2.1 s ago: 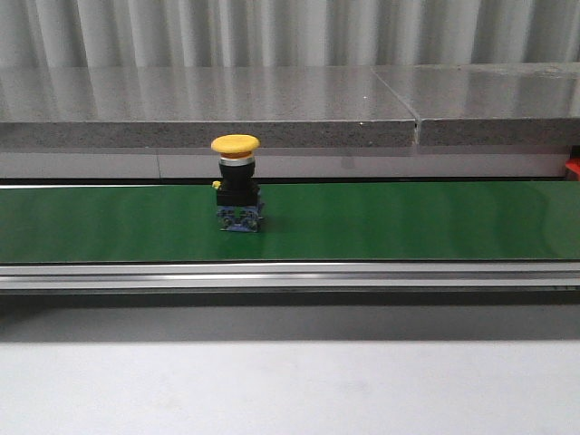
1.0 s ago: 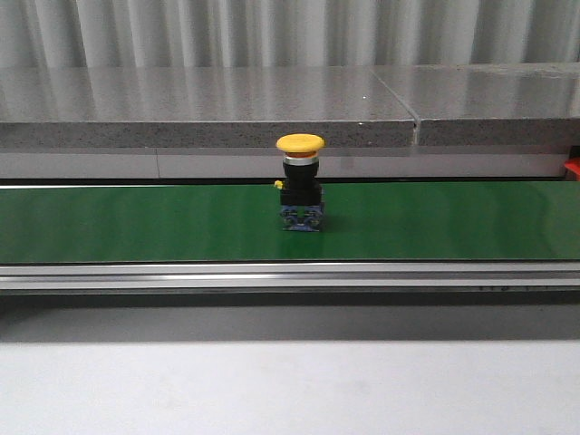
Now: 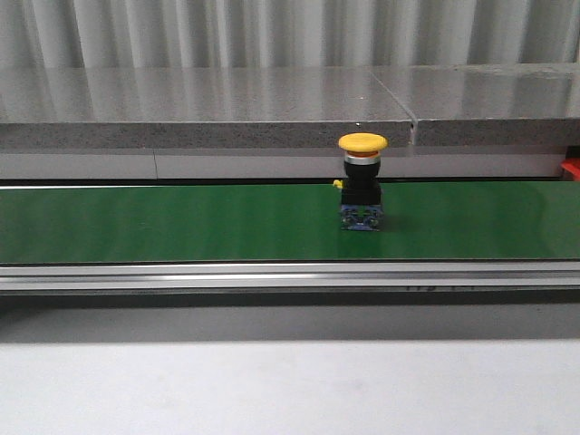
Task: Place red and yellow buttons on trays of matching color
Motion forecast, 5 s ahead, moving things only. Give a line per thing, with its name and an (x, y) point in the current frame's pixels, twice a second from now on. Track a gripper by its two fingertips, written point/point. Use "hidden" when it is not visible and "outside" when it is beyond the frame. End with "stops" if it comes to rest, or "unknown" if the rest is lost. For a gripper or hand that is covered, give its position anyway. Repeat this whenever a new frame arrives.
yellow mushroom push button: (362, 182) (394, 182) (425, 182) (455, 181) (482, 182) (500, 185) hidden hidden hidden hidden hidden
robot's right gripper: outside outside outside (511, 174)/(558, 166) (471, 173)/(517, 164) (488, 181)/(520, 177) outside stops

